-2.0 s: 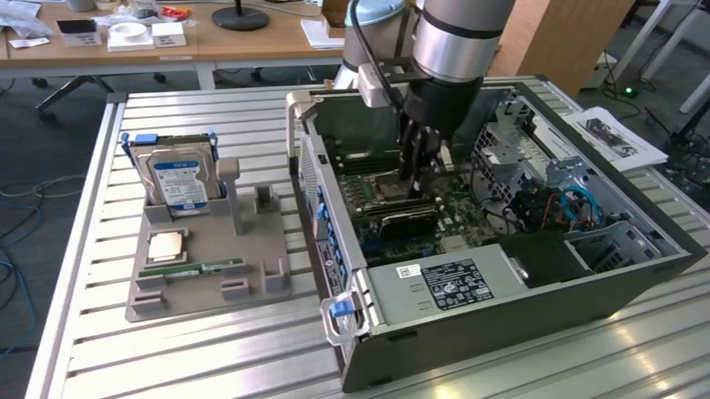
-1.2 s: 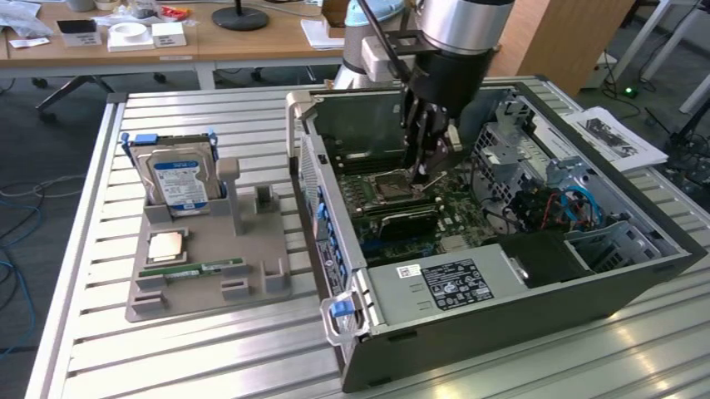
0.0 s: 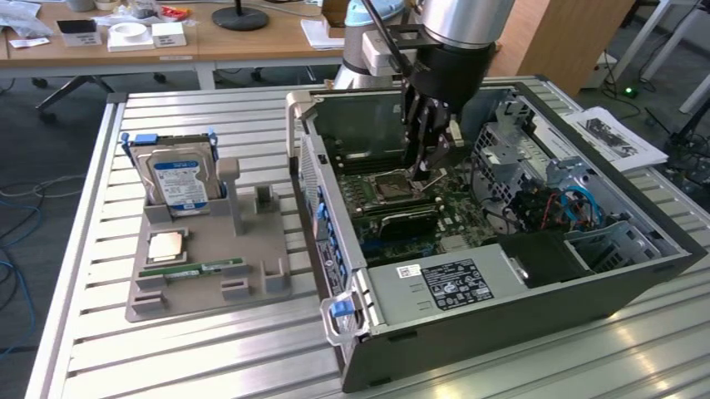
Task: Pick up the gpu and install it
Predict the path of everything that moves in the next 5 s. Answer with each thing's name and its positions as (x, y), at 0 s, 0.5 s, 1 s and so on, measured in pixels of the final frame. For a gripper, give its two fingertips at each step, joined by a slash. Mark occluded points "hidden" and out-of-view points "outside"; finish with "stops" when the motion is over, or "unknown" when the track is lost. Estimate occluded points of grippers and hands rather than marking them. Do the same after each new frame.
gripper: (409, 162)/(417, 178) (409, 162)/(417, 178) (411, 167)/(414, 173) (412, 170)/(413, 170) (412, 170)/(413, 170) (413, 170)/(413, 170) (412, 170)/(413, 170) (411, 174)/(411, 174) (410, 178)/(410, 178) (409, 182)/(409, 182) (408, 185)/(408, 185)

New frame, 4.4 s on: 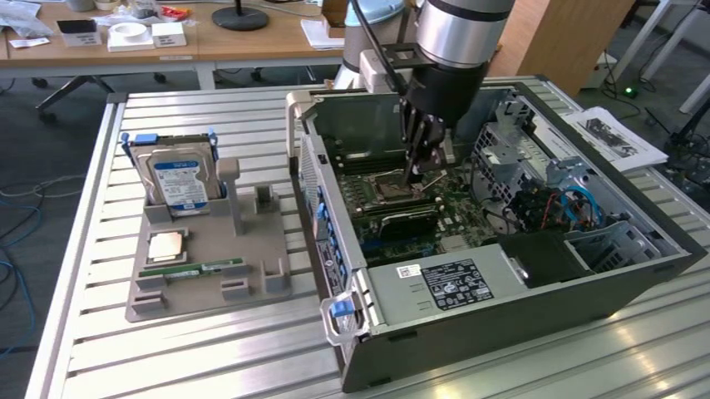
gripper: (409, 181)/(409, 181) (408, 184)/(408, 185) (408, 185)/(408, 185) (408, 186)/(408, 187) (406, 190)/(407, 191) (405, 194)/(405, 195) (404, 198)/(404, 198) (403, 201)/(403, 201) stops

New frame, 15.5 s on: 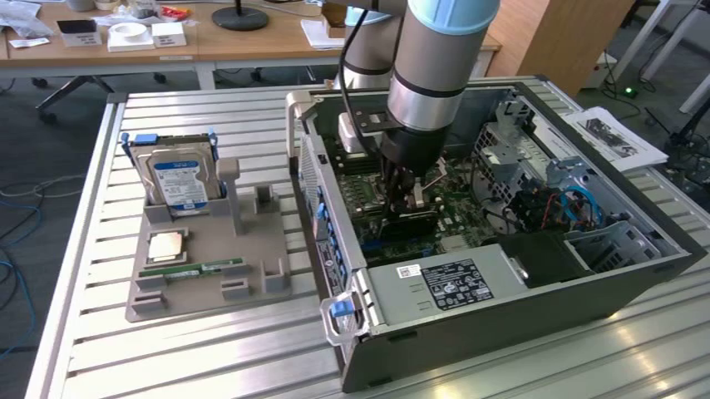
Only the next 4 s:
gripper: (388, 217)/(388, 217) (388, 217)/(388, 217) (388, 216)/(388, 217) (389, 213)/(389, 213) (390, 207)/(390, 208) (392, 201)/(392, 201) (394, 193)/(394, 194) (396, 186)/(396, 186) (396, 185)/(396, 185)

